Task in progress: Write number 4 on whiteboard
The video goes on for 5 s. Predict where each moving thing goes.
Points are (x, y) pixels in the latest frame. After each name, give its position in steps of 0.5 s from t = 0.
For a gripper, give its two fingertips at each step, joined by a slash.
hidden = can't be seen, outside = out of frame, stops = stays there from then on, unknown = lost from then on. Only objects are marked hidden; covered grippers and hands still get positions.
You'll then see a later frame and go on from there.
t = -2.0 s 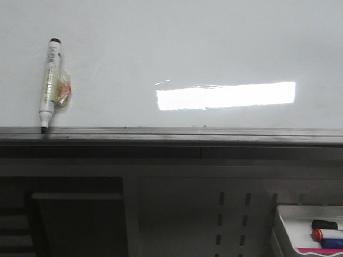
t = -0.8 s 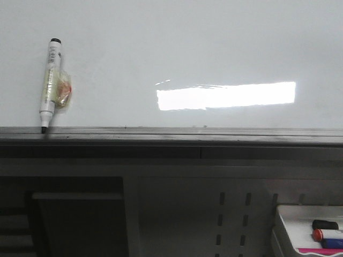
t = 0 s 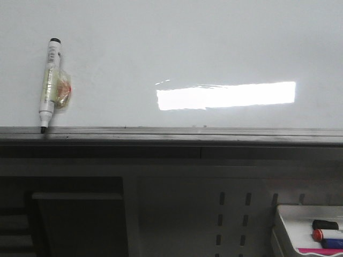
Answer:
white marker with taped red attachment: (52, 85) (52, 85) (52, 85) (52, 85) (52, 85) (52, 84) (61, 79) (81, 66) (101, 52) (106, 44) (113, 43)
robot's left gripper: outside outside outside outside (25, 87)/(52, 87) (37, 111)/(66, 110) (46, 109)/(53, 109) (73, 91)/(78, 95) (78, 82)/(81, 91) (85, 74)/(88, 83) (85, 76)/(88, 86)

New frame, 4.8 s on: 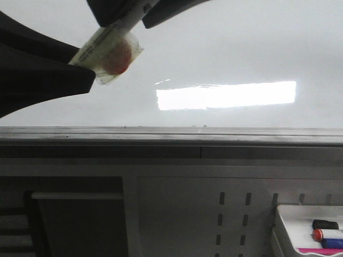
white marker with taped red attachment: (107, 43) (121, 43) (147, 16) (150, 19) (153, 23) (155, 26) (127, 49) (99, 72) (99, 70) (88, 73) (73, 77)
robot's left gripper: (85, 73)/(88, 83) (67, 65)/(80, 88) (20, 63)/(41, 73) (19, 65)/(40, 76) (19, 66)/(40, 77) (19, 66)/(40, 77) (30, 70)/(47, 88) (75, 104)/(88, 126) (87, 108)/(91, 114) (58, 108)/(65, 108) (58, 120)/(65, 118)
robot's right gripper: outside outside outside (169, 5)/(177, 5) (215, 14)/(222, 13) outside (175, 42)/(183, 42) (131, 22)/(141, 22) (129, 19)/(139, 19) outside/(177, 1) (146, 0)/(184, 3)

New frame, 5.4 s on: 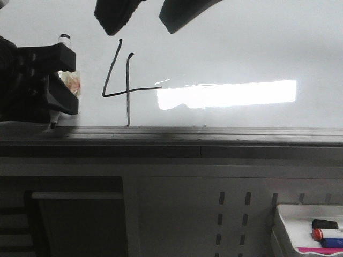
robot's left gripper: (51, 117)/(74, 109) (15, 45)/(31, 40) outside outside outside outside outside stops
robot's right gripper: (147, 2)/(185, 3) outside outside outside outside outside outside outside outside outside outside

